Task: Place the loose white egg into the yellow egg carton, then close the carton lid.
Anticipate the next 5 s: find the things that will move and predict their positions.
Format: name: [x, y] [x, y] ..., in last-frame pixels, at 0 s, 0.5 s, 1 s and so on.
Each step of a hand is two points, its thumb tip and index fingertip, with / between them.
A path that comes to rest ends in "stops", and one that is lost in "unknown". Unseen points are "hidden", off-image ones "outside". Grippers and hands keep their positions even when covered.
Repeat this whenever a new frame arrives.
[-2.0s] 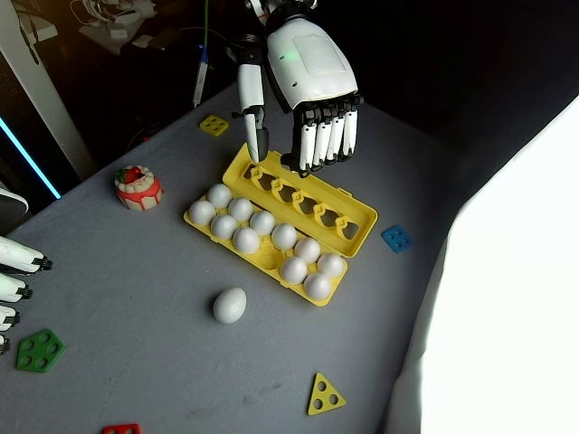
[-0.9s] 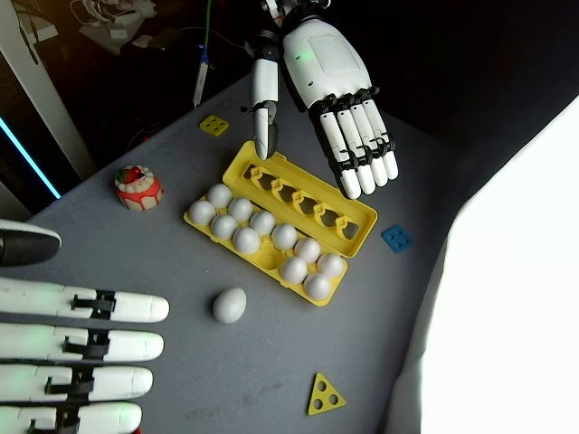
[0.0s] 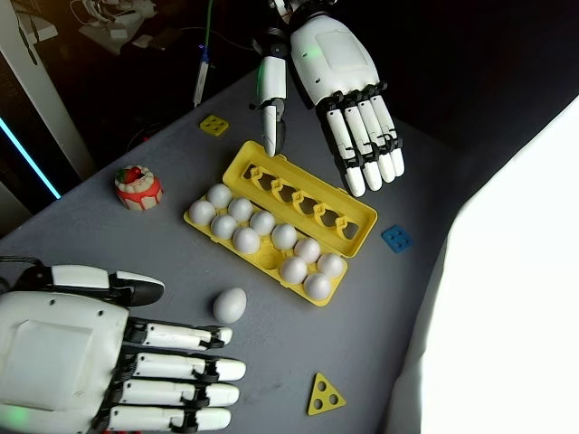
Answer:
white egg: [230, 306] [230, 306] [230, 306] [230, 306] [230, 306] hidden hidden hidden [245, 270] [260, 241] [281, 227]
left robot hand: [163, 290]/[231, 335] [210, 277]/[279, 317] [215, 272]/[278, 306] [214, 285]/[274, 311] [215, 287]/[273, 307] [215, 289]/[267, 305] [215, 292]/[260, 304] [215, 292]/[259, 304] [233, 263]/[275, 278] [249, 226]/[291, 243] [273, 209]/[312, 235]
right robot hand: [271, 156]/[359, 195] [253, 155]/[327, 203] [260, 150]/[353, 195] [292, 153]/[381, 189] [285, 157]/[364, 201] [280, 158]/[358, 203] [275, 158]/[356, 202] [267, 168]/[345, 207] [297, 163]/[374, 193] [285, 168]/[359, 200] [293, 169]/[368, 197]

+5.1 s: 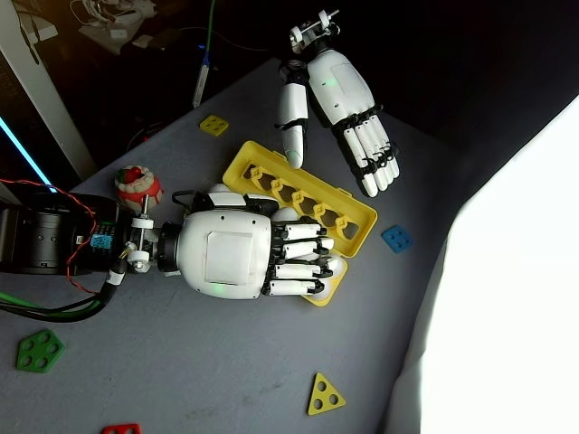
white egg: [285, 225] [279, 233] [278, 235] [277, 237] [276, 237] hidden hidden hidden [270, 256] [268, 257] [265, 260]
left robot hand: [278, 207]/[317, 234] [272, 216]/[309, 241] [273, 217]/[308, 241] [273, 219]/[306, 242] [273, 217]/[306, 242] [275, 209]/[313, 244] [264, 192]/[337, 244] [200, 219]/[278, 279] [135, 247]/[219, 313] [101, 263]/[187, 328] [87, 271]/[174, 328]
right robot hand: [296, 168]/[372, 196] [324, 162]/[399, 185] [323, 162]/[398, 186] [323, 162]/[397, 186] [321, 162]/[393, 187] [318, 163]/[392, 188] [323, 160]/[393, 186] [325, 160]/[384, 187] [327, 161]/[375, 189] [323, 164]/[359, 189] [315, 170]/[339, 188]

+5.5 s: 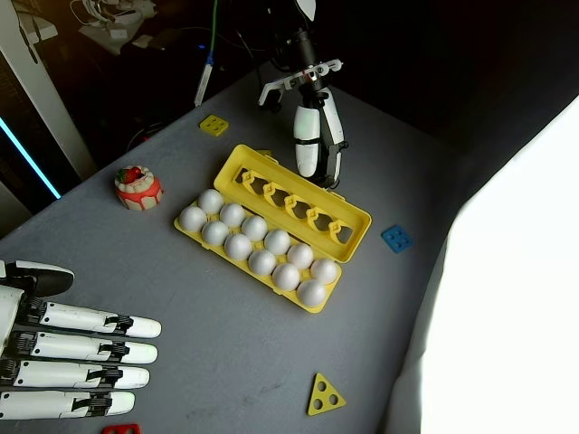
yellow egg carton: [273, 229] [272, 231] [271, 234] [268, 239] [263, 246] [258, 252] stops
left robot hand: [73, 278]/[161, 328] [75, 276]/[162, 326] [76, 273]/[163, 324] [77, 272]/[164, 324] [77, 272]/[164, 324] [77, 271]/[164, 324] [77, 270]/[164, 323] [79, 270]/[165, 322] [79, 271]/[164, 323] [79, 272]/[155, 323] [79, 273]/[118, 323]
right robot hand: [307, 176]/[318, 188] [310, 176]/[319, 192] [314, 176]/[319, 196] [288, 175]/[296, 203] [242, 175]/[257, 212] [197, 177]/[219, 220] [163, 184]/[184, 226] [146, 185]/[168, 229] [171, 183]/[199, 231] [179, 169]/[211, 217] [159, 149]/[194, 197]

